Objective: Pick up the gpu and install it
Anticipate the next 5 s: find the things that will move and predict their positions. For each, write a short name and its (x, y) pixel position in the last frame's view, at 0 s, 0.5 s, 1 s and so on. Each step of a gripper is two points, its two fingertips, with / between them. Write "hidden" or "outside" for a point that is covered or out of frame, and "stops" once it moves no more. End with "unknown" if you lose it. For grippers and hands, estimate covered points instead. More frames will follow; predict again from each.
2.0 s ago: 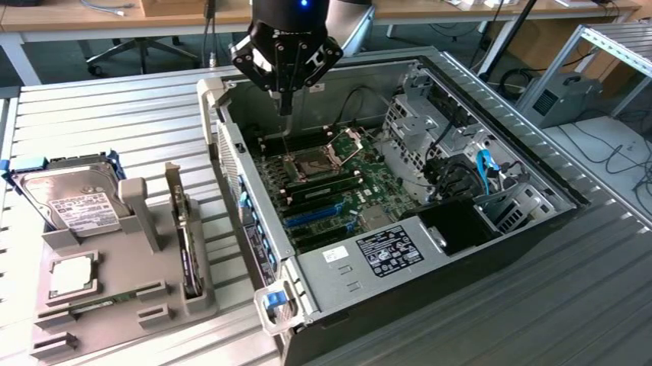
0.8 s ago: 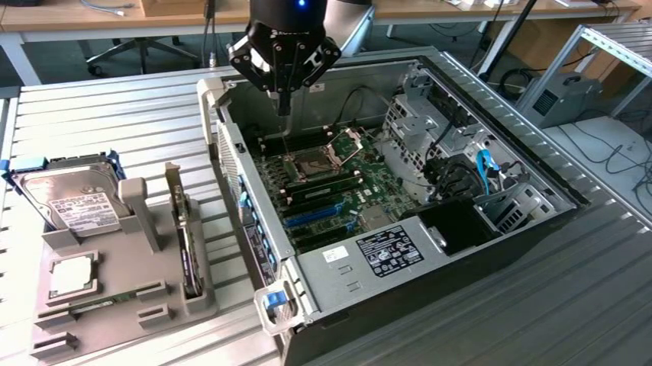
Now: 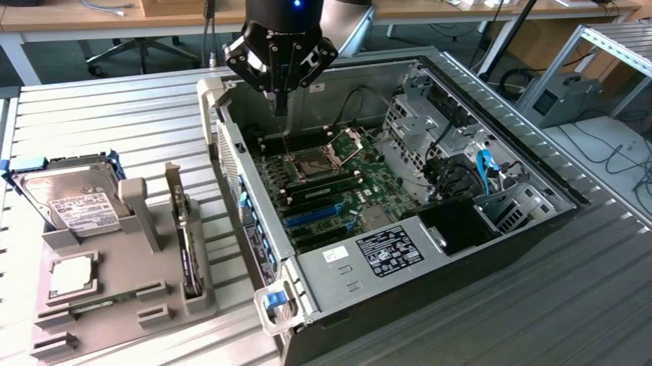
robot gripper: (278, 115)/(284, 115) (277, 115)/(283, 115) (276, 116)/(282, 116) (273, 116)/(279, 116) (272, 116)/(278, 116) (270, 117)/(276, 117) (269, 117)/(275, 117) (267, 117)/(273, 117) (266, 118)/(272, 118) (262, 119)/(268, 119) (259, 120)/(265, 120)

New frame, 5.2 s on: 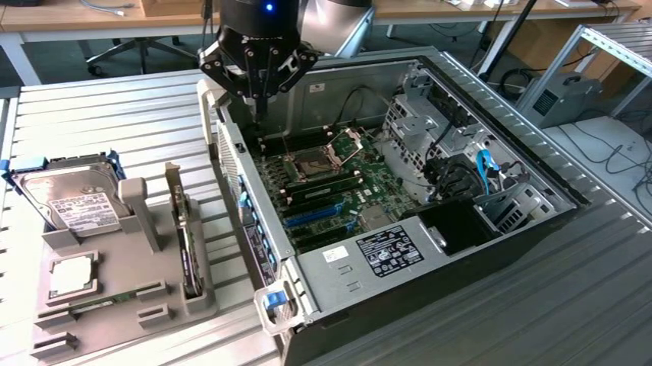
robot gripper: (259, 120)/(265, 120) (256, 121)/(262, 121) (253, 122)/(259, 122) (252, 123)/(258, 123) (251, 123)/(257, 123) (250, 123)/(256, 123) (249, 123)/(255, 123) (247, 124)/(253, 124) stops

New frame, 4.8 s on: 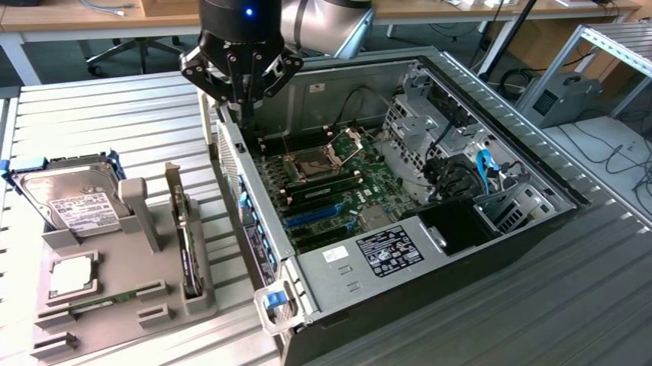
robot gripper: (244, 125)/(251, 125) (244, 125)/(250, 125) (241, 127)/(248, 126) (240, 128)/(246, 127) (239, 128)/(245, 127) (237, 129)/(243, 128) (234, 131)/(240, 130) (232, 133)/(238, 132) stops

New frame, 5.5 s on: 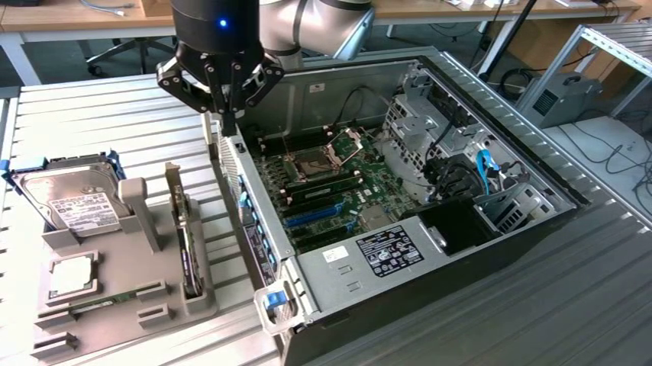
robot gripper: (226, 135)/(233, 134) (225, 135)/(232, 134) (223, 135)/(230, 134) (222, 136)/(230, 135) (221, 137)/(228, 136) (218, 138)/(225, 137) (216, 139)/(223, 138) (214, 140)/(221, 139) (211, 140)/(219, 139) stops

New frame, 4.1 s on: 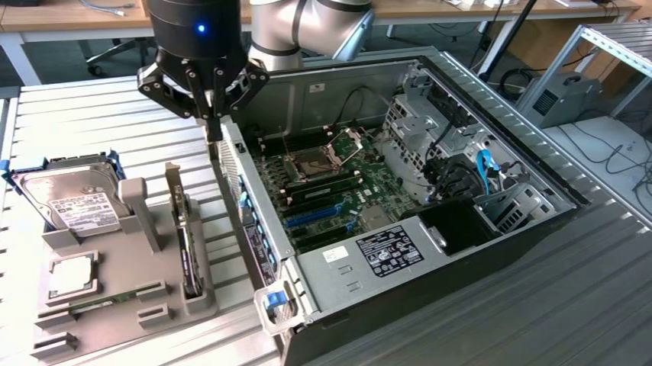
robot gripper: (211, 140)/(219, 139) (208, 141)/(216, 140) (206, 141)/(214, 140) (203, 142)/(211, 141) (200, 142)/(208, 141) (196, 143)/(204, 142) (194, 144)/(202, 143) (193, 144)/(201, 143) (191, 145)/(199, 144) stops

